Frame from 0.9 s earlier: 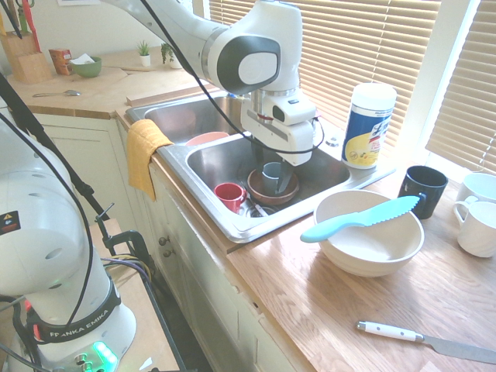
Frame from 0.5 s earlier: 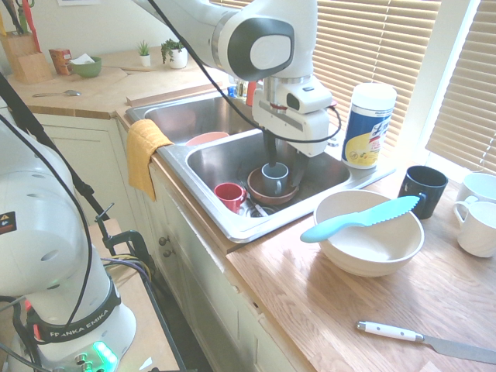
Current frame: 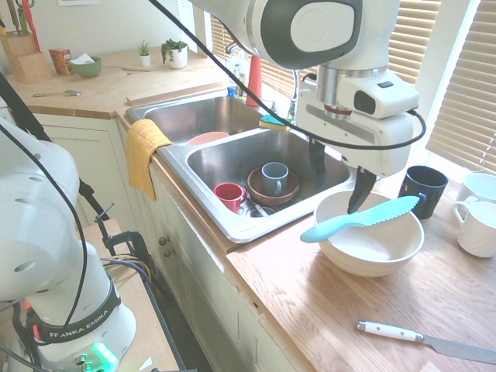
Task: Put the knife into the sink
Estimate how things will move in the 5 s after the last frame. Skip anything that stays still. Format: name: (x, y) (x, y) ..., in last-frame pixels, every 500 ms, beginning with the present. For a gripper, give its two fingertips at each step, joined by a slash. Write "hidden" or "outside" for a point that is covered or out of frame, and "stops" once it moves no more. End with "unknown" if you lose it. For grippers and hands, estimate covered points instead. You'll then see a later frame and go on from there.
light blue serrated plastic knife: (362, 218) (362, 218) (361, 217) (359, 213) (358, 211) (361, 196) (349, 161) (307, 167) (276, 179) (275, 207) hidden
gripper: (352, 205)/(320, 182) (366, 243)/(335, 217) (365, 232)/(334, 208) (360, 228)/(338, 211) (353, 223)/(344, 216) (357, 213)/(348, 206) (344, 166)/(338, 162) (290, 145)/(285, 144) (269, 185)/(265, 184) (275, 215)/(271, 214) (278, 219)/(274, 217)

